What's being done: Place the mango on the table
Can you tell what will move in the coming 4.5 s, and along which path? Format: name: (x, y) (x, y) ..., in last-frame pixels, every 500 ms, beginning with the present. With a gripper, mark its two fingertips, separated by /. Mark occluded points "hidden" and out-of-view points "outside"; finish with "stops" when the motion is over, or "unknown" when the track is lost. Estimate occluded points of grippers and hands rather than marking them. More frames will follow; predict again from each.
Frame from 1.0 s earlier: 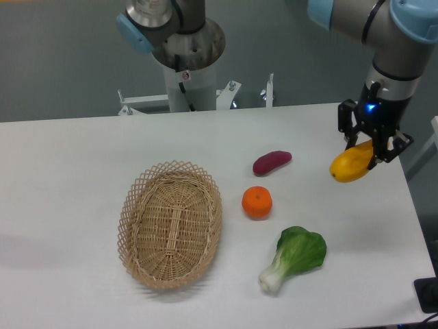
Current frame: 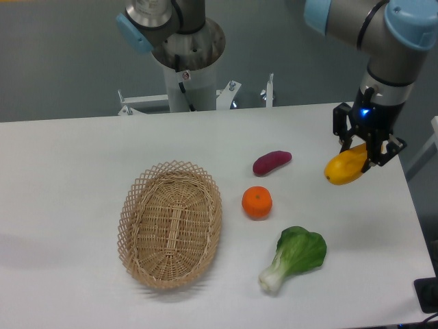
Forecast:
yellow mango: (348, 164) (340, 179) (328, 185) (318, 177) stops
gripper: (365, 168)/(346, 155) (356, 181)/(338, 169) (342, 192)/(329, 178) (330, 180)/(321, 166) (327, 175)/(318, 161) (339, 180)/(319, 154) (357, 187)/(329, 163) (391, 180)/(352, 155) (412, 164)/(370, 141) (416, 148)/(378, 123)

